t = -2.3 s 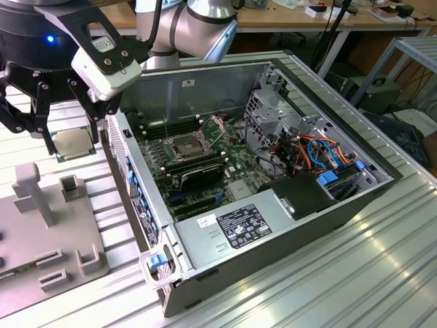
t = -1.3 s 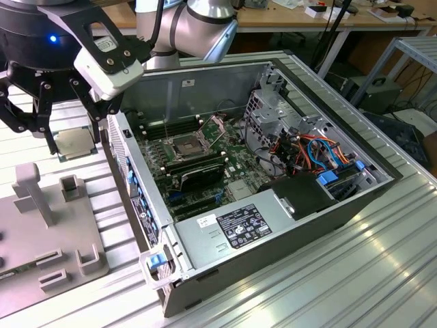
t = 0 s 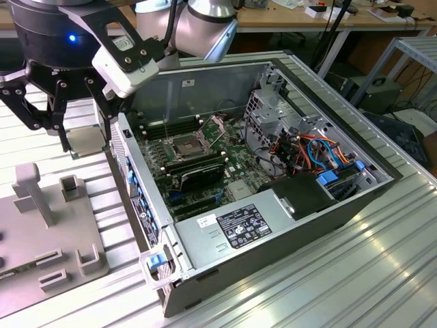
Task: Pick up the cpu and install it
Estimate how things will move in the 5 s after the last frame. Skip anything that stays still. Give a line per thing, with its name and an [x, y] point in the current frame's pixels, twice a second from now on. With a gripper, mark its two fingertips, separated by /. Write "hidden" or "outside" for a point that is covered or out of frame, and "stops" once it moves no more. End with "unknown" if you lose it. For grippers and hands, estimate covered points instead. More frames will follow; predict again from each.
square silver CPU: [87, 141] [95, 140] [101, 138] [104, 137] [108, 137] [112, 136] [115, 135] [119, 134] [123, 134] [128, 133] [132, 132]
gripper: [106, 138]/[71, 147] [114, 137]/[80, 145] [119, 136]/[85, 144] [122, 135]/[89, 143] [126, 134]/[93, 142] [129, 134]/[96, 142] [132, 133]/[100, 141] [136, 132]/[104, 140] [140, 131]/[108, 139] [143, 131]/[112, 138] [148, 130]/[117, 137]

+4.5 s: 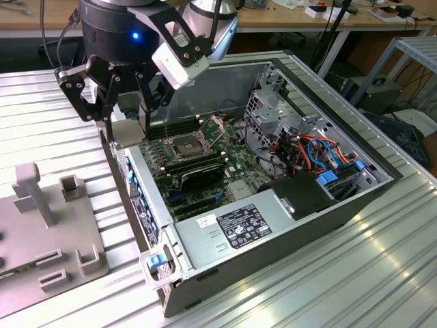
square silver CPU: [128, 133] [132, 132] [137, 131] [143, 129] [152, 128] [159, 126] [165, 125] [170, 124] [172, 124] stops
gripper: [143, 131]/[112, 138] [148, 130]/[117, 137] [153, 129]/[123, 136] [159, 127]/[130, 135] [166, 126]/[137, 133] [173, 125]/[145, 131] [178, 123]/[150, 130] [183, 122]/[156, 129] stops

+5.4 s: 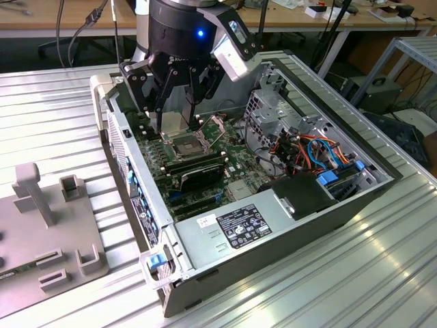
square silver CPU: [173, 124] [175, 123] [179, 122] [187, 121] [201, 118] [209, 117] [216, 113] [224, 108] [219, 109] [214, 110] [210, 111]
gripper: [186, 122]/[159, 128] [186, 122]/[160, 128] [191, 121]/[165, 127] [198, 120]/[173, 126] [209, 118]/[184, 124] [220, 116]/[197, 121] [231, 113]/[209, 119] [232, 106]/[211, 111] [226, 106]/[205, 111] [222, 107]/[202, 112] [218, 108]/[199, 113]

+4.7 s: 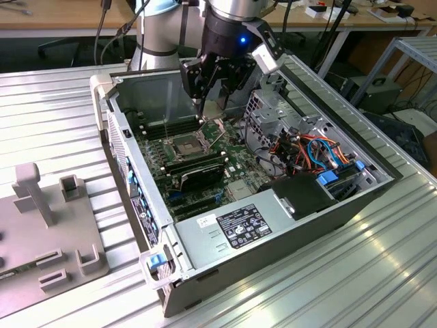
square silver CPU: [212, 110] [208, 111] [205, 113] [202, 114] [199, 116] stops
gripper: [220, 107]/[201, 112] [217, 109]/[198, 113] [215, 112]/[196, 116] [210, 113]/[191, 117] [207, 113]/[188, 117] stops

